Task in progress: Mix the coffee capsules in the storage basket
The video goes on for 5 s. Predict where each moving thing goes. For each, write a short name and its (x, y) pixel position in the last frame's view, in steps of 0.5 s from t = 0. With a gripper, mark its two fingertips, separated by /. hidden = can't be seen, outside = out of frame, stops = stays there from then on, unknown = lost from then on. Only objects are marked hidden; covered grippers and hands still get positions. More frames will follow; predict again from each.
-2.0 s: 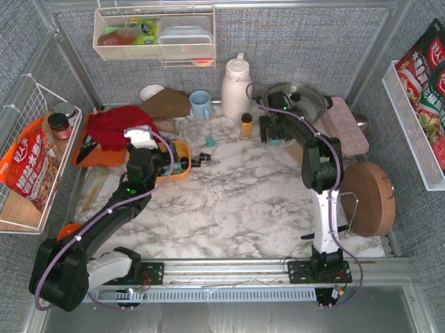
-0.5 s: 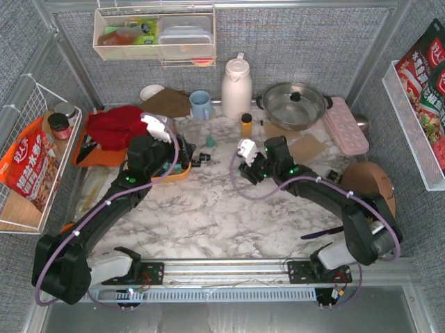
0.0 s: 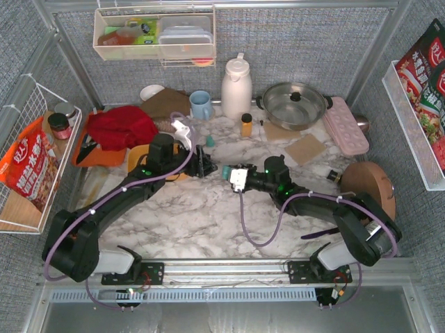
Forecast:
teal coffee capsule: (227, 172) (226, 167) (225, 166) (224, 164) (208, 165) (173, 168) (164, 168) stops
robot's left gripper: (207, 163)/(218, 167) (216, 167)/(225, 170) (219, 166)/(228, 169) (223, 167)/(227, 169) (217, 161)/(222, 163) (163, 160)/(176, 155) (144, 152)/(165, 142) (140, 149)/(162, 139) (141, 151)/(162, 142) stops
robot's right gripper: (227, 177)/(229, 166) (224, 173)/(226, 162) (223, 172)/(225, 161) (223, 173)/(226, 161) (220, 177)/(226, 153) (211, 141)/(227, 124) (207, 135)/(221, 131) (205, 143)/(218, 138) (204, 142)/(214, 137) (208, 146)/(214, 142) (202, 144)/(213, 135)

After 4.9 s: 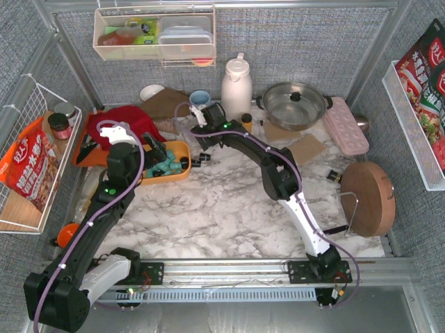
teal coffee capsule: hidden hidden hidden hidden hidden (238, 174) (234, 174) (232, 173) (228, 172) (222, 170) hidden
robot's left gripper: (143, 152)/(164, 144) (144, 152)/(165, 144) (147, 153)/(168, 145) (179, 155)/(200, 160) (214, 162)/(227, 183) (233, 161)/(244, 184) (237, 163)/(246, 183) (236, 165)/(243, 178) (235, 166)/(241, 176) (203, 159)/(212, 165) (163, 150)/(177, 148)
robot's right gripper: (202, 145)/(214, 136) (204, 143)/(211, 136) (209, 145)/(212, 141) (226, 150)/(230, 146) (238, 166)/(244, 163) (236, 170)/(241, 168) (231, 170)/(236, 167) (231, 170)/(236, 168) (226, 172)/(239, 166) (231, 163)/(250, 154) (208, 163)/(215, 144)

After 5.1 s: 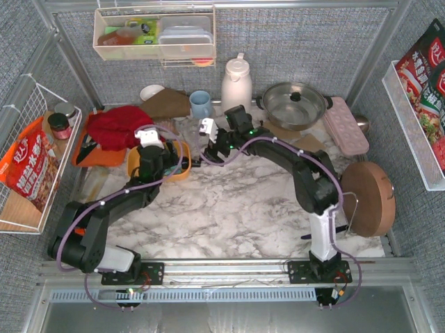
black coffee capsule: (204, 157) (204, 157) (204, 157) (211, 157) (220, 164) (225, 163) (228, 159) (228, 158) (228, 157) hidden (170, 162)
robot's left gripper: (158, 153)/(176, 149) (151, 147)/(172, 140) (150, 149)/(171, 141) (152, 150)/(173, 143) (187, 150)/(202, 150) (214, 151)/(225, 155) (222, 154)/(231, 157) (226, 156)/(232, 157) (226, 154)/(232, 156) (176, 148)/(184, 146) (147, 153)/(167, 143)
robot's right gripper: (206, 162)/(210, 143) (207, 160)/(207, 146) (204, 163)/(203, 156) (209, 161)/(208, 157) (219, 167)/(220, 161) (223, 167)/(225, 161) (225, 162)/(227, 156) (226, 162)/(227, 156) (223, 170)/(230, 148) (228, 174)/(235, 152) (214, 167)/(220, 149)

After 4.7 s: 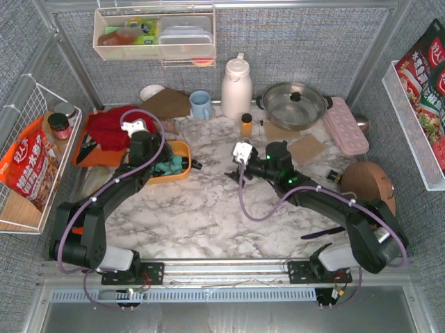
black coffee capsule: (196, 164) (196, 164) (196, 164) (196, 164) (197, 165) (212, 162) (219, 161) (224, 160) (225, 158) (219, 153) (176, 165)
robot's left gripper: (155, 153)/(170, 146) (145, 151)/(165, 141) (144, 150)/(165, 141) (144, 149)/(165, 141) (144, 149)/(164, 142) (151, 152)/(171, 145) (191, 152)/(208, 152) (212, 152)/(225, 154) (219, 153)/(228, 155) (218, 151)/(225, 152) (161, 151)/(172, 148)
robot's right gripper: (224, 172)/(232, 153) (204, 160)/(206, 144) (198, 172)/(196, 157) (197, 170)/(197, 160) (197, 169)/(197, 166) (214, 164)/(215, 159) (221, 167)/(223, 161) (222, 162)/(224, 156) (222, 161)/(224, 155) (220, 165)/(225, 149) (233, 173)/(241, 153)

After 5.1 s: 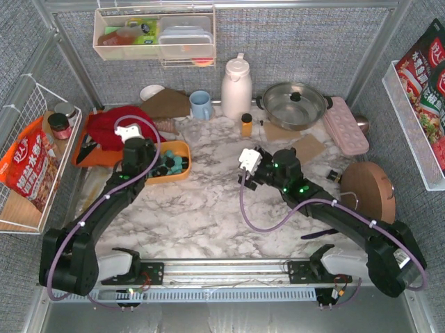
robot's left gripper: (149, 157)/(160, 152) (126, 160)/(148, 149) (110, 185)/(131, 172) (105, 188)/(128, 176) (112, 182)/(135, 175) (111, 180)/(134, 173) stops
robot's right gripper: (238, 174)/(248, 155) (250, 174)/(268, 155) (286, 168)/(311, 164) (305, 175)/(329, 179) (302, 172)/(325, 174) (298, 169)/(321, 170) (297, 173)/(321, 173) (296, 174)/(319, 173) (284, 174)/(306, 171) stops

